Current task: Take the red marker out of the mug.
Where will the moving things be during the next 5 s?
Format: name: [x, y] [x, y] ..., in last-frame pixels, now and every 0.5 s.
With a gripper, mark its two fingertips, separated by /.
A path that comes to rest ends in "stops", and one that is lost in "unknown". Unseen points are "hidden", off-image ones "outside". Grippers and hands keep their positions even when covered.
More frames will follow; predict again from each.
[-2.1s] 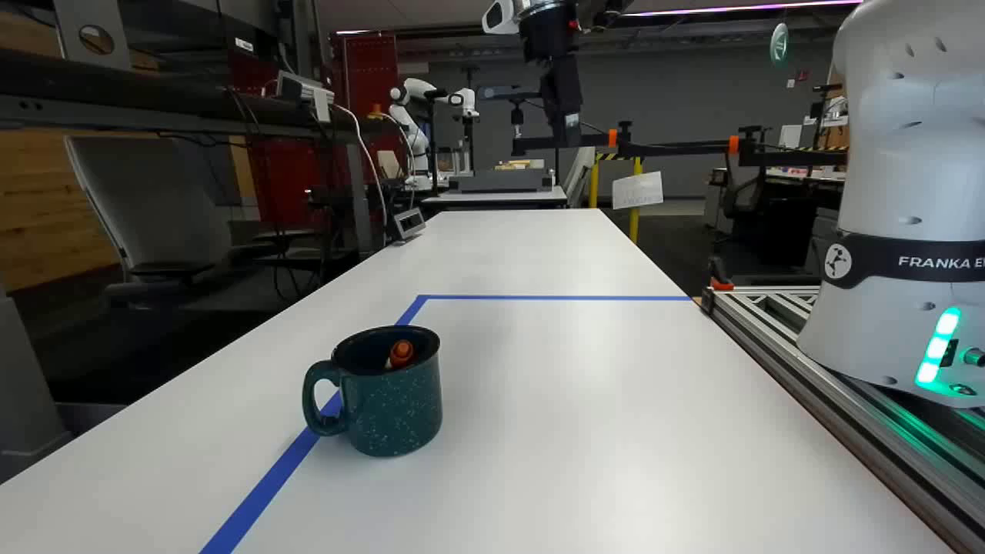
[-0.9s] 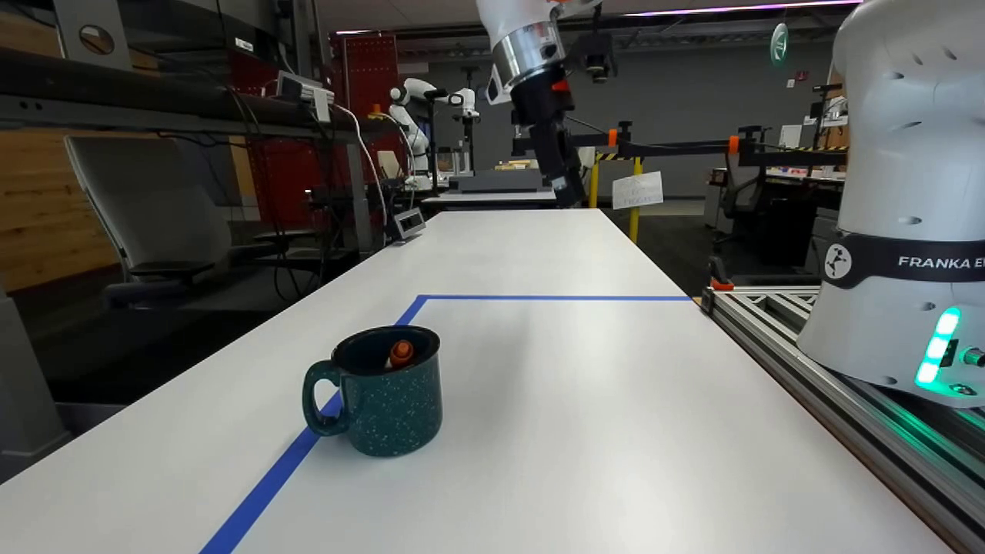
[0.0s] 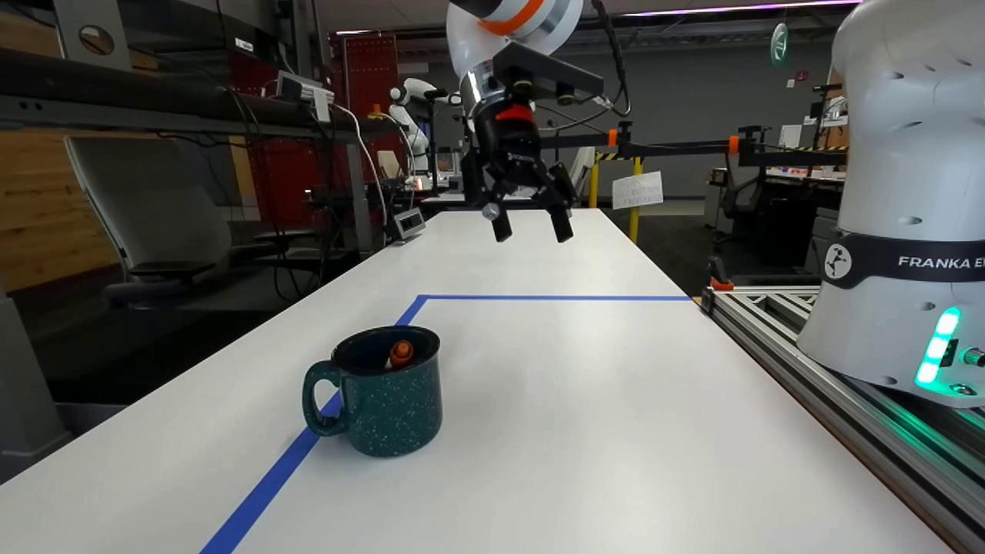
gripper: [565, 241]/[510, 240] [526, 268]/[453, 264] [476, 291]/[394, 289] [452, 303]/[373, 304] [449, 305]/[369, 305] [436, 308]/[372, 308] [433, 321]/[387, 322] [426, 335]/[380, 339] [408, 345]/[367, 348] [412, 360]/[367, 366] [400, 376]/[381, 379]

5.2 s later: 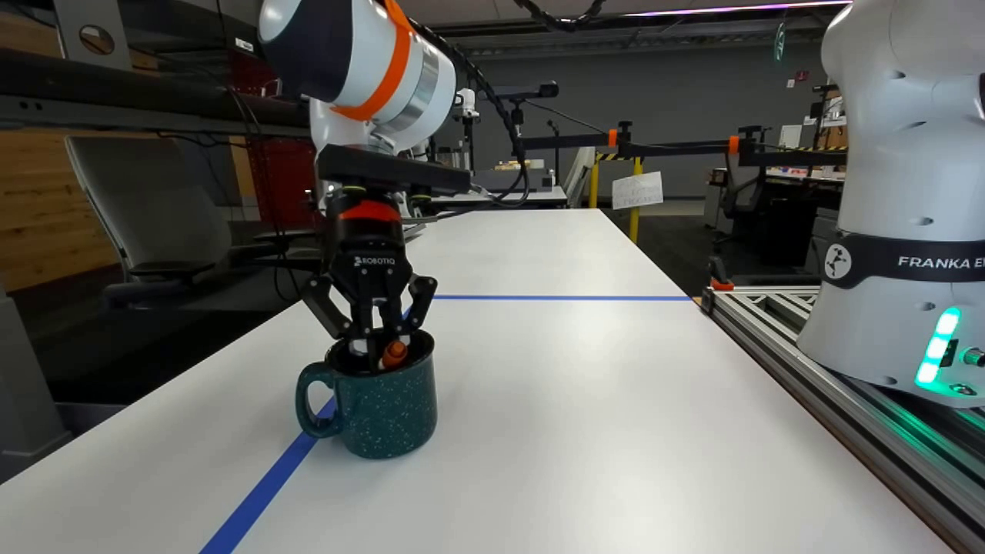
red marker: [380, 383] [380, 331] [388, 259] [402, 236] [426, 274] [450, 313] [468, 344] [471, 350] [473, 357] stops
gripper: [398, 375]/[380, 378] [398, 332]/[378, 334] [409, 249]/[388, 250] [421, 240]/[404, 240] [466, 300]/[452, 302] [477, 333]/[465, 335] [482, 347]/[471, 350] [488, 343]/[452, 351] [467, 299]/[422, 309] [445, 274]/[417, 274] [437, 255]/[425, 261]

